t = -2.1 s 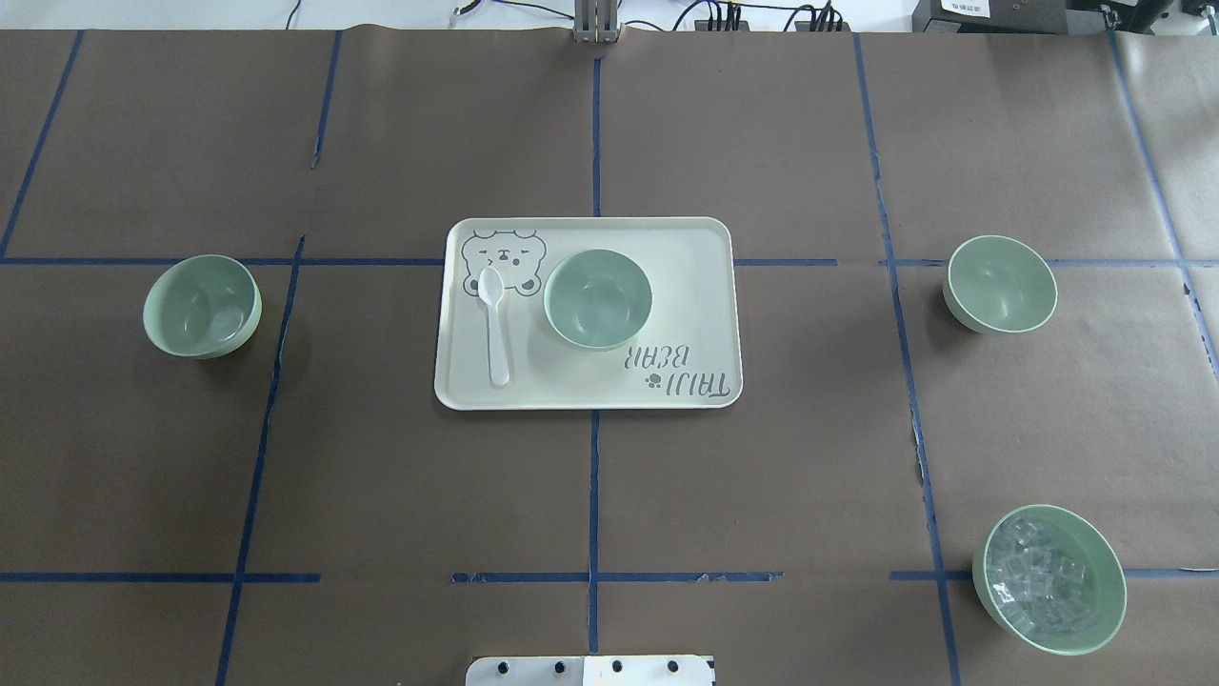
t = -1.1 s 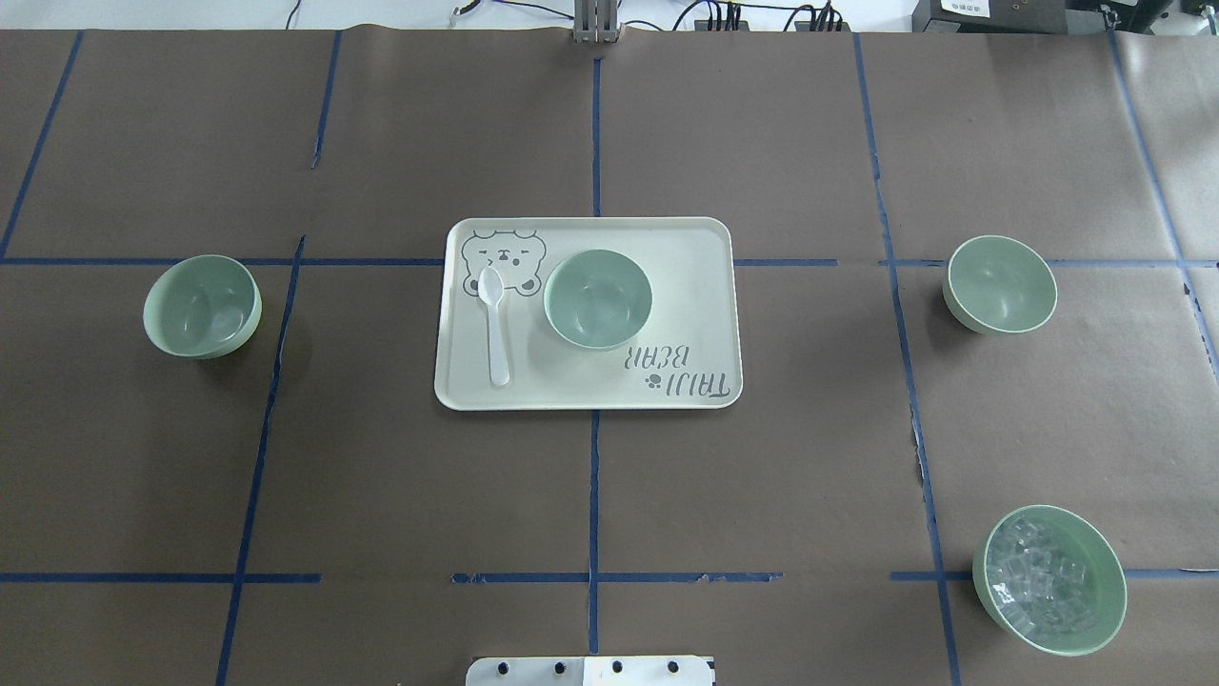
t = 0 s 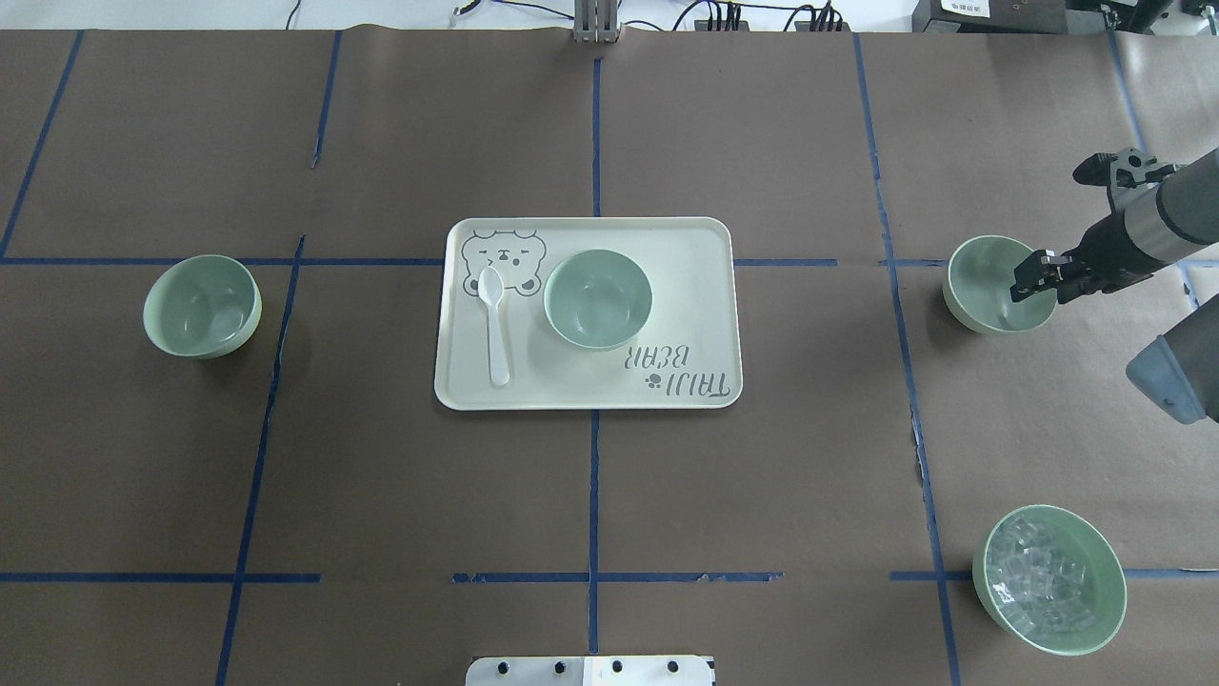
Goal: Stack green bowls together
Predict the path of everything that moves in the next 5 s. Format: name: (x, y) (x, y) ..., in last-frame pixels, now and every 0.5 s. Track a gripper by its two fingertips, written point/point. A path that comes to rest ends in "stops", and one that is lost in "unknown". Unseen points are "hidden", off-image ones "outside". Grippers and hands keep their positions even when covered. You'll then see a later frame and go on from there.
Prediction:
empty green bowl: (1000, 284) (958, 274) (798, 232) (621, 256) (605, 271) (589, 285) (585, 286) (594, 293) stops
robot's left gripper: outside outside outside outside outside outside outside outside outside (40, 275)/(110, 279) (100, 314)/(162, 318)
robot's right gripper: (1010, 294)/(1063, 296) (1008, 285)/(1010, 285) (829, 248)/(832, 249) (652, 283)/(655, 284) (641, 311)/(644, 312) (638, 314)/(641, 315) (635, 306)/(638, 308) (639, 307)/(643, 309) (619, 277)/(675, 300) (717, 223)/(782, 255) (753, 226)/(819, 256)

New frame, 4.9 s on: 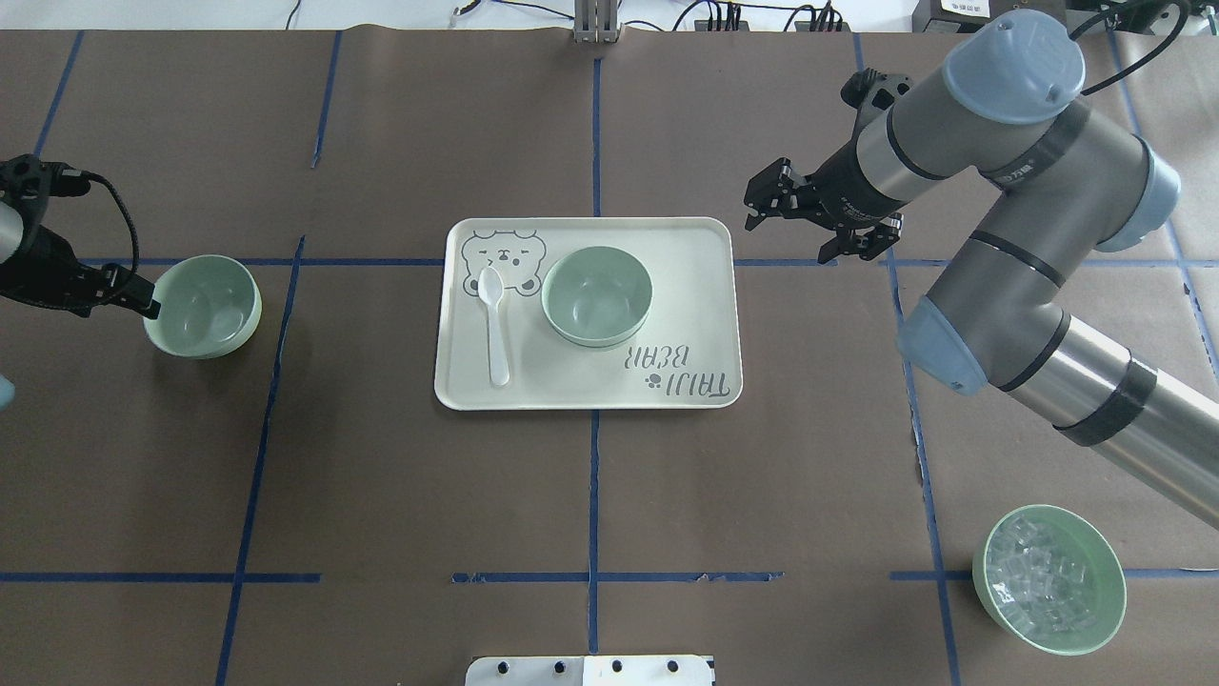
empty green bowl: (202, 307) (202, 307) (228, 304) (346, 279) (516, 265) (598, 260) (602, 264) (602, 270) (602, 276) (600, 276) (594, 284)
robot's left gripper: (92, 311)/(156, 314) (131, 324)/(170, 326) (178, 314)/(181, 315) (323, 262)/(326, 261) (523, 285)/(526, 284) (549, 278)/(552, 277) (554, 289)/(557, 289) (554, 297)/(557, 296) (551, 298)/(554, 297) (549, 298)/(552, 297) (529, 294)/(563, 284)
robot's right gripper: (751, 225)/(817, 255) (755, 227)/(821, 257) (759, 229)/(824, 259) (770, 226)/(835, 255) (892, 220)/(958, 240) (927, 223)/(994, 239) stops

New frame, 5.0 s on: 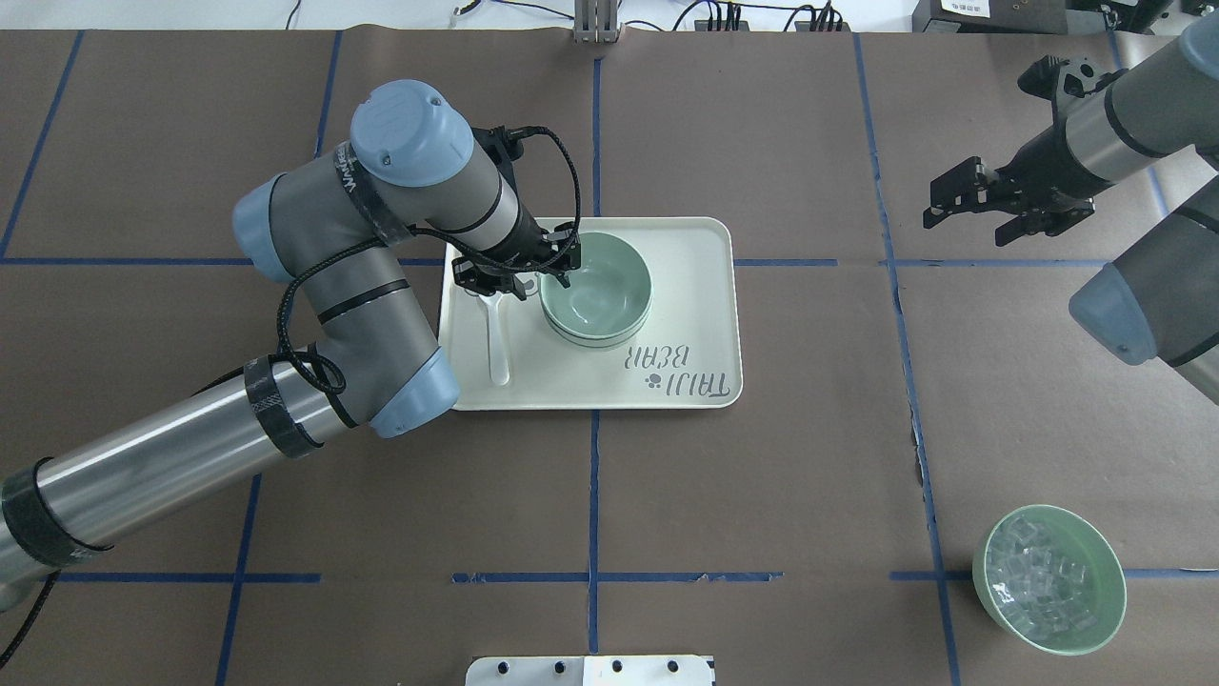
robot's left gripper: (528, 294)/(564, 283) (465, 291)/(535, 274) (245, 227)/(320, 232) outside/(23, 192) outside outside outside outside outside outside outside
robot's right gripper: (927, 223)/(993, 239) (942, 211)/(1008, 229) (1041, 186)/(1108, 199) (1184, 174)/outside outside outside outside outside outside outside outside

